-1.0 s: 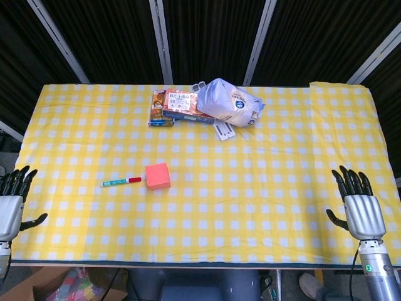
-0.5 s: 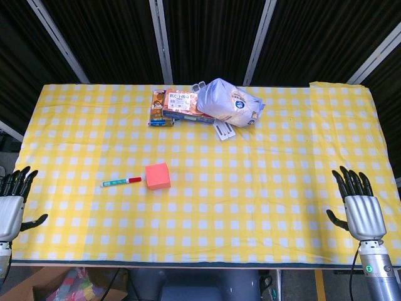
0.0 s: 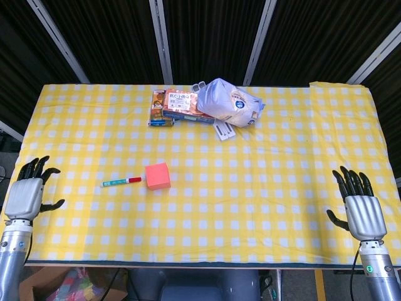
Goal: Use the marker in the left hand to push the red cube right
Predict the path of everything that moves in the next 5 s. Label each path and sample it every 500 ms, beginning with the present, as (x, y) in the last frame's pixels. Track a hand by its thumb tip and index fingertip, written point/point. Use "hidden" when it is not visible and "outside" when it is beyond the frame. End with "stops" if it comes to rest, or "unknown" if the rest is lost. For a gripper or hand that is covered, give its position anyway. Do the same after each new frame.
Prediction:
teal marker with red cap: (122, 182) (122, 182) (122, 182) (121, 182) (121, 180) (119, 176) (125, 176) (144, 176) (146, 177) (161, 178) (172, 181)
red cube: (158, 176) (158, 176) (158, 176) (158, 176) (158, 176) (158, 176) (162, 177) (174, 179) (179, 181) (190, 184) (201, 187)
left hand: (64, 201)/(60, 172) (92, 188)/(91, 174) (107, 186)/(106, 175) (115, 185)/(113, 177) (114, 183)/(113, 177) (111, 180)/(111, 174) (117, 179)/(117, 174) (136, 179)/(137, 173) (138, 179)/(138, 173) (153, 180)/(153, 175) (163, 183)/(164, 177)

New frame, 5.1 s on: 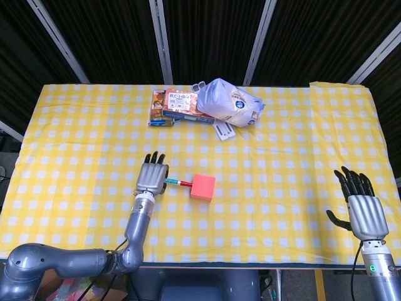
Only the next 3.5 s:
teal marker with red cap: (174, 182) (169, 181) (185, 185) (208, 193) (220, 198) (210, 190) (176, 178) (135, 180)
red cube: (203, 187) (203, 187) (214, 191) (236, 199) (250, 206) stops
left hand: (165, 183)/(166, 177) (161, 182)/(161, 176) (176, 186)/(178, 180) (199, 193)/(201, 187) (211, 198)/(213, 192) (200, 190)/(202, 185) (165, 181)/(167, 172) (123, 184)/(125, 169)

